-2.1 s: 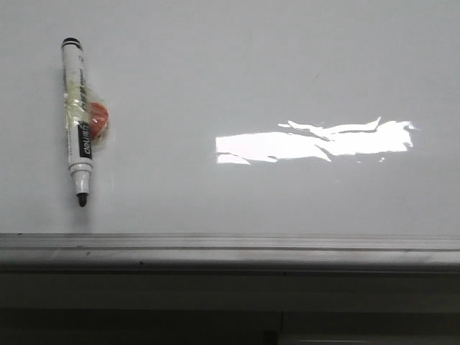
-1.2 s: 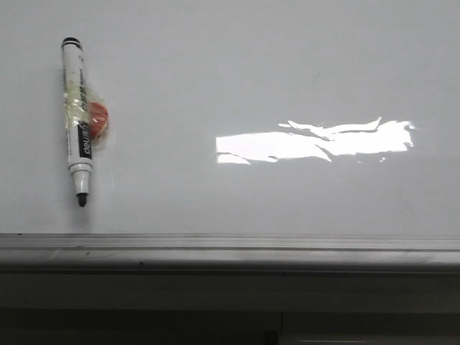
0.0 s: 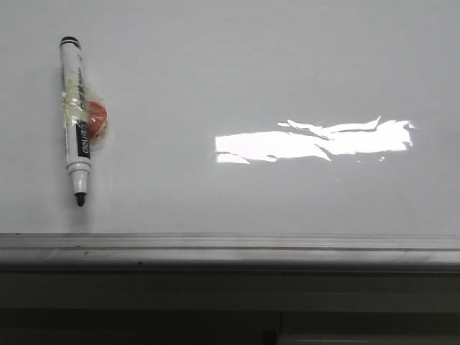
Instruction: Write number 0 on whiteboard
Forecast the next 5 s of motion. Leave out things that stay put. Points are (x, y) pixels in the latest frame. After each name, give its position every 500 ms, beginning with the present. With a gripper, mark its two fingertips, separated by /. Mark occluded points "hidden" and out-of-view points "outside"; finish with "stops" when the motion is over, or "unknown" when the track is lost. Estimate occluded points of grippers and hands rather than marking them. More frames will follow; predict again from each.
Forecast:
white marker with taped red magnet: (78, 121) (78, 121) (78, 121) (78, 121) (78, 121) (78, 121) (78, 121) (84, 122) (157, 103) (195, 55) (199, 45)
left gripper: outside outside outside outside (7, 126)/(0, 119) (61, 131)/(33, 128) (114, 137)/(65, 138) (114, 158)/(75, 153) (164, 167)/(132, 148) (189, 130)/(160, 96) (184, 121)/(158, 77)

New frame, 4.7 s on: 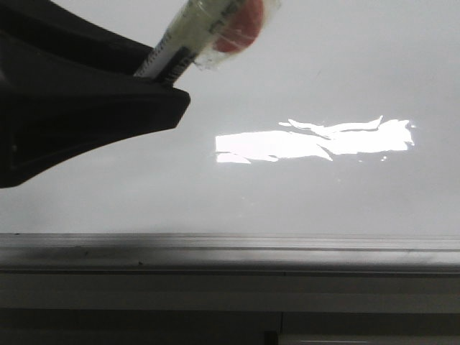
white marker with taped red magnet: (193, 32) (202, 54) (210, 71) (214, 72) (214, 71) (200, 88) (183, 109) (169, 82) (217, 83) (185, 150) (178, 103)
left gripper: (184, 108)/(157, 66) (184, 129)/(158, 84) (184, 146)/(160, 99) (186, 146)/(160, 94) (187, 144)/(151, 61) outside outside outside outside outside outside
right gripper: outside outside (264, 28)/(259, 10) (273, 22)/(267, 6) (273, 22)/(267, 5) (242, 47)/(238, 30) (203, 80)/(201, 61) (179, 62)/(183, 46) (240, 65)/(243, 49) (210, 137)/(212, 121) (197, 89)/(200, 73)

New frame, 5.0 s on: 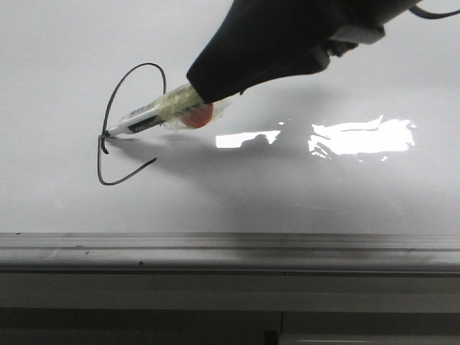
white marker with taped red magnet: (178, 103) (241, 219) (253, 239) (266, 259) (271, 267) (270, 266) (232, 186) (134, 83) (72, 111) (72, 100) (55, 57)
left gripper: outside outside outside outside outside outside outside outside (37, 154)/(27, 91) (46, 133)/(37, 86) (41, 125)/(25, 86)
right gripper: (197, 89)/(200, 73) (296, 189)/(277, 142) (312, 210)/(287, 159) (328, 231)/(296, 176) (333, 239)/(300, 183) (332, 237)/(299, 182) (285, 161)/(261, 116) (173, 58)/(162, 29) (103, 83)/(87, 54) (99, 74)/(84, 45) (86, 30)/(80, 8)

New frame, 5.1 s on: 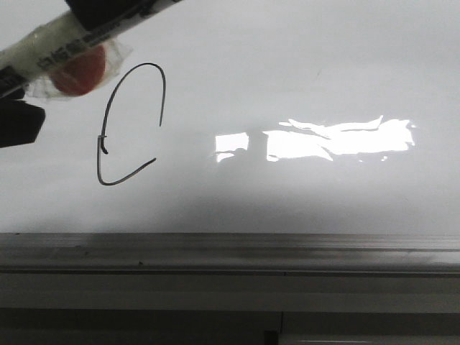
white marker with taped red magnet: (51, 47) hidden hidden hidden (2, 83) (3, 98) (20, 88) (34, 73) (71, 116) (67, 118) (67, 118)
left gripper: (40, 124)/(22, 86) outside outside outside (14, 144)/(0, 133) (25, 149)/(0, 137) (51, 134)/(24, 66) (66, 121)/(36, 45) (101, 101)/(66, 61) (77, 59)/(14, 93) outside
right gripper: (83, 20)/(79, 0) (65, 23)/(104, 3) (48, 26)/(129, 7) (30, 29)/(155, 10) (31, 30)/(155, 11) (32, 30)/(155, 11) (138, 38)/(219, 26) (164, 40)/(235, 32) (164, 43)/(234, 35) (166, 45)/(236, 37) outside

